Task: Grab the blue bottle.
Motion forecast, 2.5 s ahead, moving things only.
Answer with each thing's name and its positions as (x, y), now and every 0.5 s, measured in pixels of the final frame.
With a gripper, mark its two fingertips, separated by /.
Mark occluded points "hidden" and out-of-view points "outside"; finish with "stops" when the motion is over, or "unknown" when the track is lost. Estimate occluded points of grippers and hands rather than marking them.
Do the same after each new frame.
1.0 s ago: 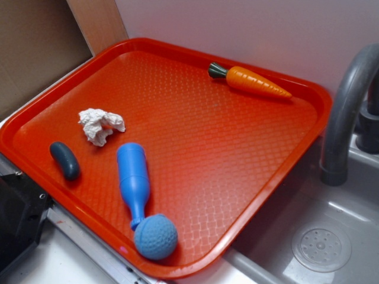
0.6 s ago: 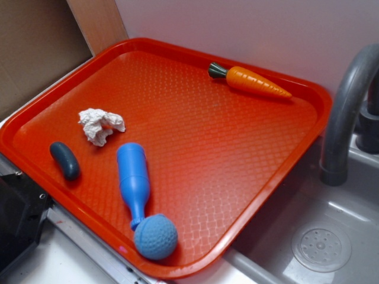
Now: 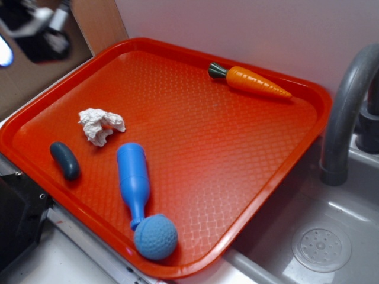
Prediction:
blue bottle: (134, 180) (134, 180) (134, 180) (131, 180) (122, 176) (125, 131)
robot's right gripper: (12, 53)/(58, 46) (88, 123)/(138, 110) (116, 159)/(166, 153) (126, 180)/(173, 177) (126, 183)/(162, 182) (124, 139)/(157, 147)

